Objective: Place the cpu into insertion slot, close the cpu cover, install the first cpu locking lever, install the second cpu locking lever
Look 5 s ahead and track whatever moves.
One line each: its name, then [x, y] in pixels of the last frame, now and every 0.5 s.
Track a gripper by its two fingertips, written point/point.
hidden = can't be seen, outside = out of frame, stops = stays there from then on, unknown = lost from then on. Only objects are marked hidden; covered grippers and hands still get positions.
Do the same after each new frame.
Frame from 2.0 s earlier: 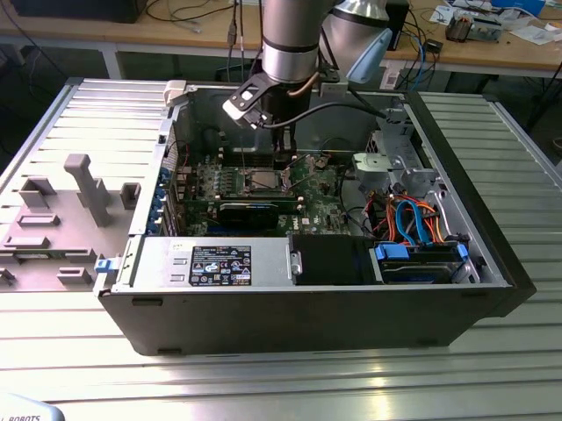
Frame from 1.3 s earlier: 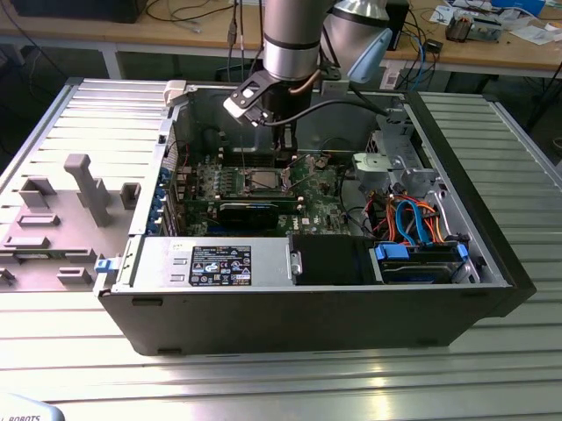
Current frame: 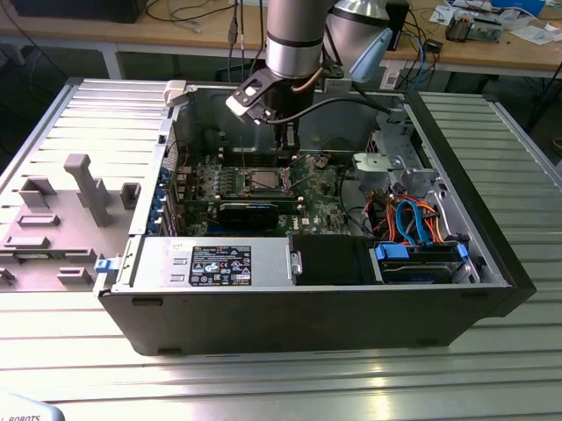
gripper: [282, 167]/[282, 167] [282, 167]/[282, 167] [283, 167]/[283, 166] [285, 167]/[285, 166] [287, 166]/[287, 166] [290, 166]/[290, 166] [291, 166]/[291, 166] [292, 166]/[291, 166] [294, 166]/[294, 166] [295, 166]/[295, 166] [299, 166]/[299, 166]

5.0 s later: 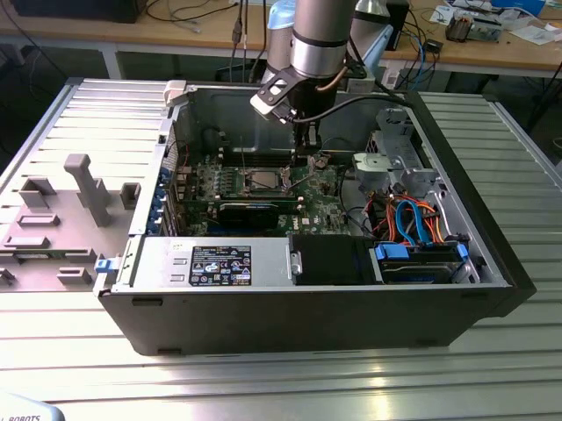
gripper: [299, 166]/[299, 166] [305, 166]/[305, 166] [310, 166]/[310, 166] [316, 166]/[316, 166] [320, 166]/[320, 166] [326, 166]/[326, 166] [331, 166]/[331, 166] [335, 166]/[335, 166] [339, 166]/[339, 166] [340, 166]/[340, 166] [331, 164]/[331, 164]

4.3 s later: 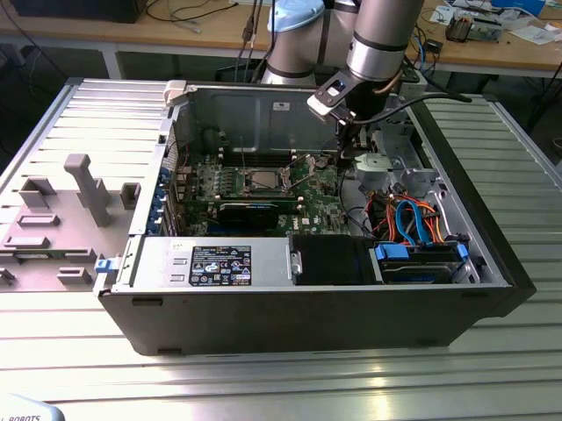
metal CPU socket cover: [300, 172] [300, 171] [299, 171] [299, 170] [298, 169] [295, 168] [292, 167] [291, 167] [289, 166] stops
gripper: [340, 166]/[340, 166] [335, 166]/[335, 165] [328, 165]/[328, 164] [321, 166]/[321, 166] [316, 166]/[316, 166] [312, 166]/[311, 166] [307, 166]/[307, 166] [304, 166]/[304, 166] [301, 166]/[301, 166] [298, 166]/[298, 166] [296, 166]/[296, 166]

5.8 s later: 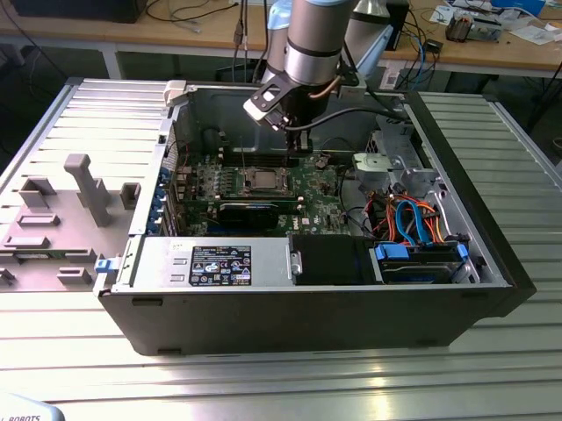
gripper: [291, 166]/[291, 166] [290, 166]/[290, 165] [288, 166]/[288, 166] [285, 166]/[285, 166] [283, 166]/[283, 166] [281, 167]/[281, 166] [280, 167]/[280, 167] stops

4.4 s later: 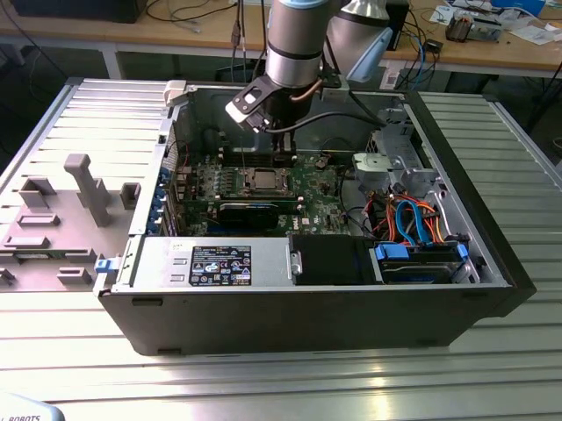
gripper: [277, 168]/[277, 167] [276, 168]/[276, 168] [275, 168]/[275, 168] [273, 169]/[273, 168] [272, 169]/[272, 169] [271, 169]/[271, 169] [270, 170]/[270, 169] [268, 170]/[268, 170] [266, 171]/[266, 171] stops

